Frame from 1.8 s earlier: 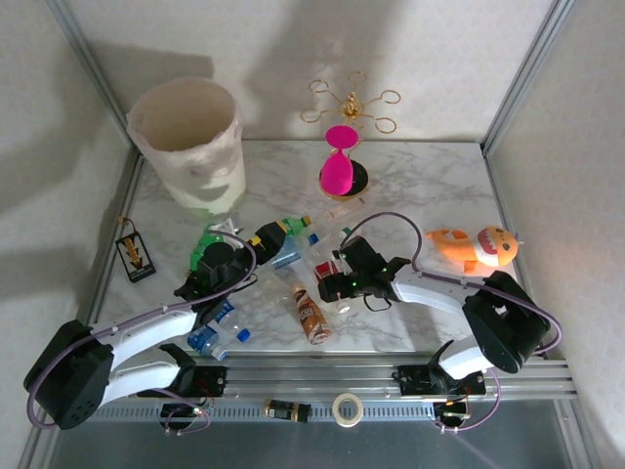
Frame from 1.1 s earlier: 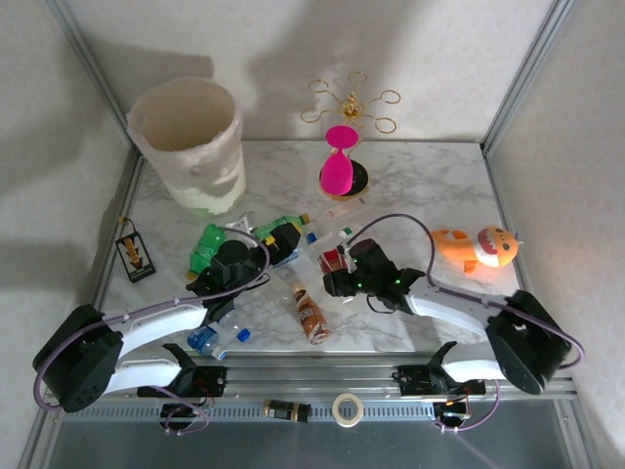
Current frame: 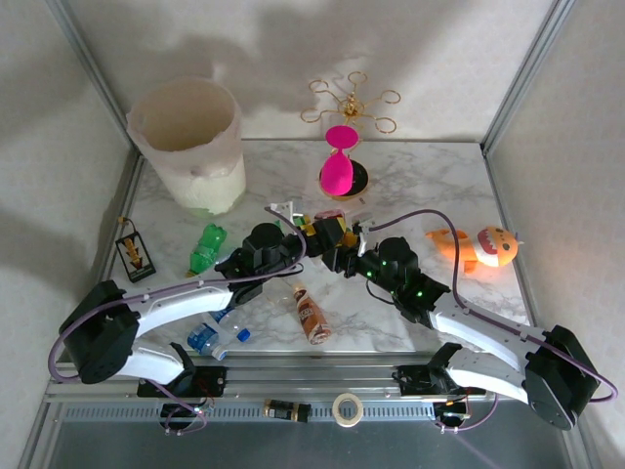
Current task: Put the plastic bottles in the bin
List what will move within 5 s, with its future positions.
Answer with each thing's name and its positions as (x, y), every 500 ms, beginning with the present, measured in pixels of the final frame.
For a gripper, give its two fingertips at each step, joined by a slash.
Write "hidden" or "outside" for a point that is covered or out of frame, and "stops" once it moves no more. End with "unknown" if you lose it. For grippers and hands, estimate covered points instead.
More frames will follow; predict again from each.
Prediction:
red-label bottle: (334, 237) (334, 237) (325, 218) (276, 152) (197, 97) (179, 97) hidden hidden hidden hidden hidden
robot's left gripper: (323, 226)/(343, 222) (330, 224)/(341, 222) (325, 208)/(337, 207) (273, 140)/(289, 138) (173, 82)/(192, 75) (166, 95)/(184, 88) (163, 109)/(197, 94) (174, 113)/(204, 97) (248, 204)/(270, 196) (263, 240)/(284, 230) (264, 241)/(285, 231)
robot's right gripper: (322, 245)/(337, 237) (323, 245)/(338, 238) (320, 245)/(344, 234) (324, 248)/(349, 237) (326, 251)/(353, 240) (330, 252)/(358, 242) (332, 253)/(360, 245) (330, 254)/(358, 249) (331, 234)/(361, 242) (331, 228)/(358, 240) (329, 232)/(356, 245)

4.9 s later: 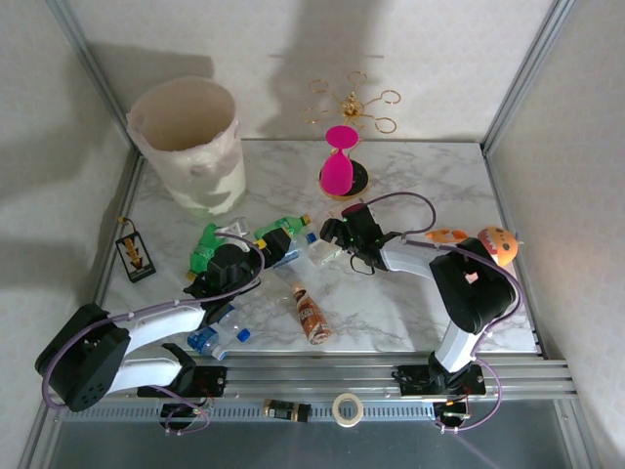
clear bottle with green neck band: (331, 246) (339, 250) (346, 251) (353, 250) (354, 226) (349, 219) (348, 219) (348, 218) (320, 194) (245, 117) hidden
robot's left gripper: (264, 241)/(285, 230) (265, 242)/(287, 231) (270, 241)/(292, 231) (276, 238)/(297, 229) (318, 242)/(333, 244) (342, 247)/(355, 252) (348, 246)/(356, 250) (348, 246)/(355, 249) (321, 217)/(330, 220) (247, 141)/(265, 140) (174, 111)/(193, 103)
robot's right gripper: (328, 231)/(355, 244) (333, 239)/(359, 251) (341, 247)/(361, 256) (343, 244)/(362, 251) (345, 218)/(362, 223) (338, 218)/(354, 223) (336, 218)/(352, 222) (337, 216)/(358, 222) (353, 209)/(378, 218) (350, 216)/(375, 225) (352, 222)/(377, 230)

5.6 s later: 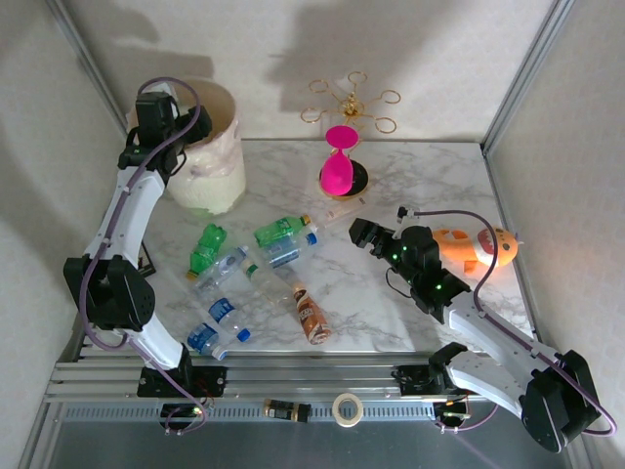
clear square bottle with white cap: (343, 212) (343, 212) (343, 212) (342, 213) (339, 213) (341, 215) (353, 228) (368, 241) (373, 239) stops
robot's left gripper: (174, 125)/(201, 115) (173, 119)/(206, 106) (222, 156)/(251, 148) (266, 222)/(286, 215) (265, 231)/(286, 223) (264, 230)/(285, 222) (264, 230)/(284, 222) (267, 233)/(288, 225) (294, 236)/(313, 235) (353, 247)/(370, 255) (366, 255)/(383, 261)
robot's right gripper: (355, 222)/(381, 230) (354, 223)/(380, 232) (348, 224)/(374, 236) (347, 200)/(372, 218) (348, 202)/(370, 221) (348, 199)/(369, 218) (357, 209)/(375, 224) (367, 227)/(381, 238) (373, 222)/(387, 232) stops

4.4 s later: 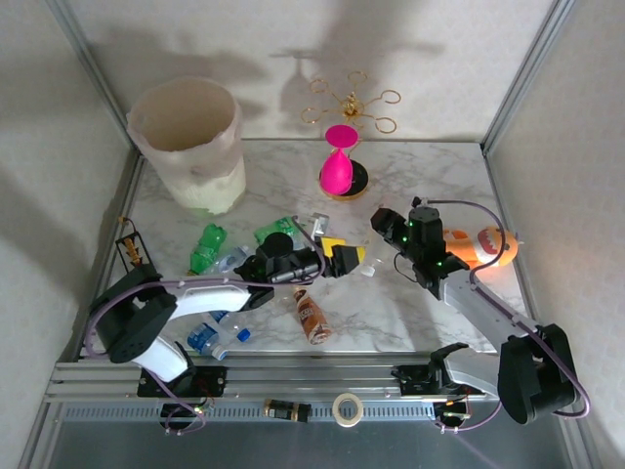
clear square bottle with white cap: (378, 237) (375, 237) (370, 234) (360, 225) (351, 216) (277, 158) (224, 115) hidden hidden hidden hidden
robot's left gripper: (346, 243)/(363, 251) (364, 254)/(382, 261) (370, 259)/(382, 263) (371, 260)/(380, 263) (348, 248)/(359, 254) (281, 185)/(298, 188) (200, 125)/(218, 118) (194, 122)/(209, 112) (184, 124)/(209, 107) (223, 155)/(246, 146) (239, 224)/(258, 213)
robot's right gripper: (377, 215)/(389, 224) (376, 219)/(387, 228) (376, 220)/(386, 229) (370, 217)/(389, 232) (382, 203)/(404, 215) (374, 211)/(394, 222) (363, 221)/(382, 232) (364, 226)/(382, 237) (361, 229)/(381, 241) (334, 230)/(355, 240) (313, 242)/(329, 254)

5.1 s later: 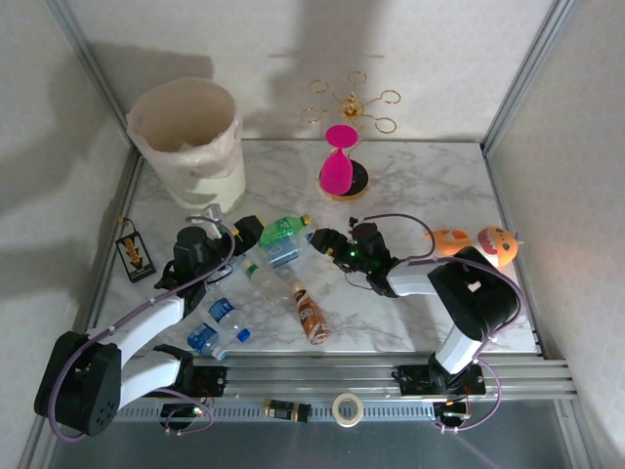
blue-capped bottle with pale blue label: (288, 251) (287, 250) (286, 249) (285, 248) (287, 249) (292, 249) (296, 245) (292, 235) (270, 204) (234, 161) (199, 117)
robot's left gripper: (242, 231)/(260, 219) (251, 234)/(269, 223) (254, 236)/(272, 225) (258, 239)/(281, 231) (264, 247)/(290, 243) (287, 249)/(313, 249) (294, 249)/(316, 250) (294, 242)/(308, 243) (269, 202)/(284, 201) (199, 118)/(216, 112) (169, 89)/(186, 82)
robot's right gripper: (312, 239)/(327, 251) (306, 233)/(318, 244) (302, 226)/(311, 237) (302, 225)/(312, 236) (323, 225)/(341, 236) (335, 230)/(354, 240) (341, 234)/(360, 245) (343, 233)/(364, 244) (341, 233)/(365, 245) (336, 241)/(359, 251) (340, 240)/(361, 250)

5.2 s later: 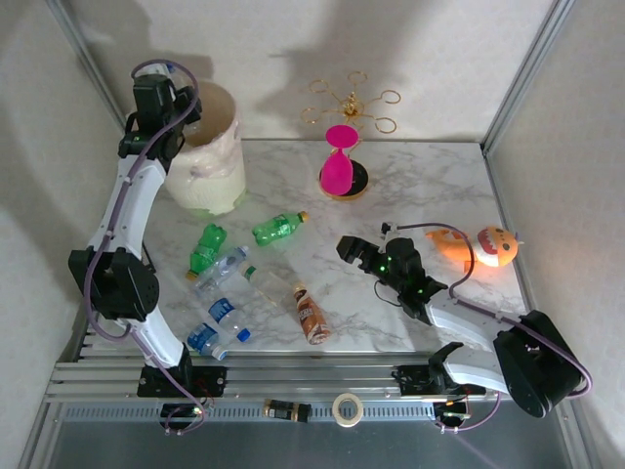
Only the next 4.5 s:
blue-capped bottle with pale blue label: (185, 100) (190, 112) (196, 124) (200, 134) (200, 134) (200, 134) (200, 134) (200, 134) (200, 134) hidden
brown coffee bottle: (311, 316) (311, 316) (311, 316) (311, 316) (312, 314) (315, 296) (321, 241) (311, 223) (306, 216) (277, 176)
robot's left gripper: (173, 101)/(189, 94) (158, 107)/(194, 93) (211, 182)/(241, 170) (243, 239)/(264, 223) (250, 238)/(268, 221) (254, 230)/(272, 213) (277, 215)/(296, 203) (298, 218)/(313, 210) (301, 213)/(311, 209) (279, 177)/(291, 173)
robot's right gripper: (341, 241)/(363, 251) (344, 243)/(366, 253) (319, 250)/(347, 251) (290, 301)/(319, 286) (301, 332)/(326, 314) (310, 315)/(327, 304) (313, 255)/(329, 249) (297, 239)/(312, 231) (294, 239)/(313, 229) (298, 247)/(324, 233)

